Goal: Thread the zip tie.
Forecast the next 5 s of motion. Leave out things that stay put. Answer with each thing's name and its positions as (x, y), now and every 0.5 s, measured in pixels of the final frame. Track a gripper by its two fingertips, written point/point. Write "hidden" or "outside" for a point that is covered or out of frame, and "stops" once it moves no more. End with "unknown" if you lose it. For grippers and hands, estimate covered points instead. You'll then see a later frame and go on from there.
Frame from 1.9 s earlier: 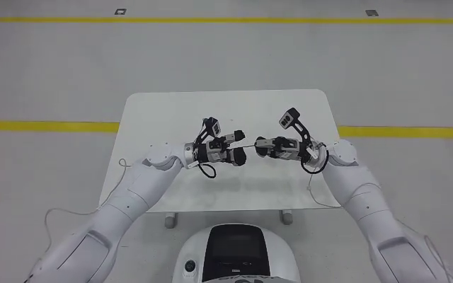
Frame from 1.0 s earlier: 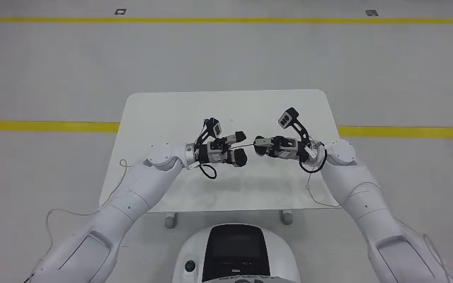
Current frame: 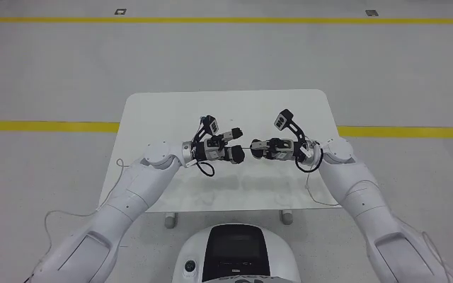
robot's left gripper: (243, 155)/(240, 132) (242, 153)/(239, 132) (244, 151)/(243, 137) (246, 149)/(246, 142) (247, 150)/(247, 144) (247, 150)/(248, 145) (248, 149)/(248, 148) (248, 149)/(248, 148) stops
robot's right gripper: (250, 146)/(249, 147) (248, 147)/(248, 148) (249, 145)/(249, 146) (250, 145)/(250, 146) (250, 144)/(250, 144) (249, 146)/(249, 146) (248, 147)/(248, 147) (248, 147)/(248, 147) (248, 146)/(248, 146) (261, 131)/(254, 150) (265, 129)/(255, 153)

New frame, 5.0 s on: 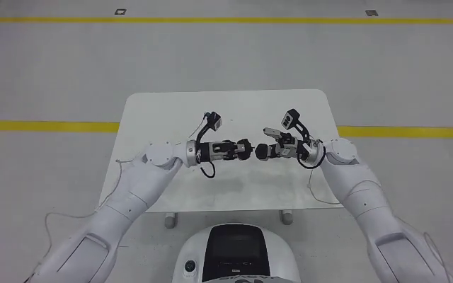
black zip tie: (241, 149) (236, 158) (234, 151) stops
robot's left gripper: (252, 149)/(252, 148) (247, 159)/(247, 159) (245, 152)/(245, 152) stops
robot's right gripper: (265, 129)/(255, 153) (265, 129)/(255, 153) (265, 129)/(255, 153) (265, 129)/(255, 153) (288, 115)/(281, 138) (289, 113)/(286, 136) (291, 109)/(302, 135) (290, 112)/(308, 130) (289, 119)/(314, 126) (294, 134)/(322, 129) (289, 144)/(316, 135)

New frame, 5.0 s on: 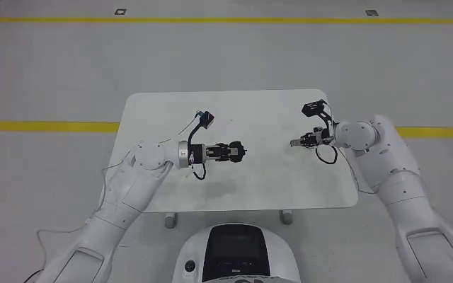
black zip tie: (301, 146) (301, 146) (301, 146) (301, 146) (301, 146) (300, 148) (298, 149) (299, 150) (299, 152) stops
robot's right gripper: (289, 144)/(316, 135) (291, 150)/(318, 138) (292, 149)/(319, 138) (294, 148)/(309, 142) (296, 148)/(297, 148) (294, 153)/(294, 153) (293, 153)/(301, 150) (294, 150)/(298, 148) stops

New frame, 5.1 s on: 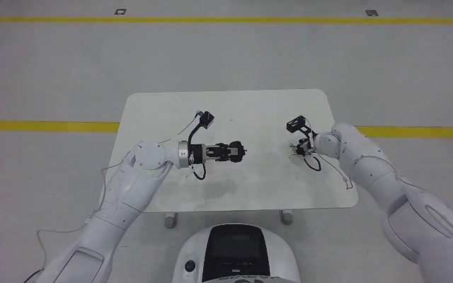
robot's right gripper: (293, 151)/(299, 147) (289, 156)/(301, 147) (291, 156)/(300, 148) (292, 150)/(300, 143) (289, 153)/(309, 133) (293, 154)/(312, 126) (292, 163)/(307, 131) (290, 163)/(305, 130) (294, 160)/(307, 125) (294, 155)/(302, 133) (296, 153)/(299, 144)

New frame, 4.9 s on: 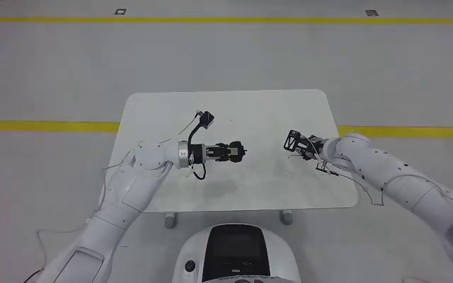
robot's right gripper: (295, 152)/(299, 142) (296, 154)/(298, 149) (296, 156)/(297, 154) (294, 159)/(297, 153) (292, 156)/(296, 149) (292, 156)/(296, 150) (290, 159)/(296, 151) (289, 159)/(297, 151) (290, 163)/(300, 151) (293, 170)/(304, 158) (292, 165)/(301, 154)

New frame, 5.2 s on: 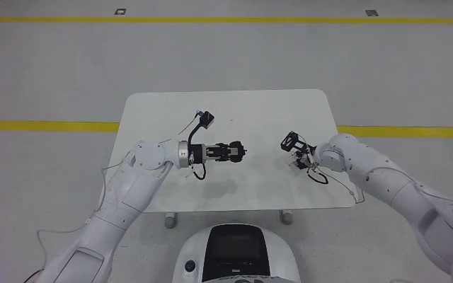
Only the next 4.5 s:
black zip tie: (299, 163) (299, 163) (299, 163) (297, 162) (298, 161) (300, 156) (296, 148) (291, 140) (287, 132) (282, 132)
robot's right gripper: (292, 165)/(299, 156) (293, 165)/(298, 158) (294, 164)/(296, 160) (293, 164)/(297, 159) (295, 164)/(296, 162) (298, 157)/(298, 157) (294, 147)/(294, 146) (293, 149)/(293, 149) (285, 129)/(285, 128) (278, 131)/(278, 131)

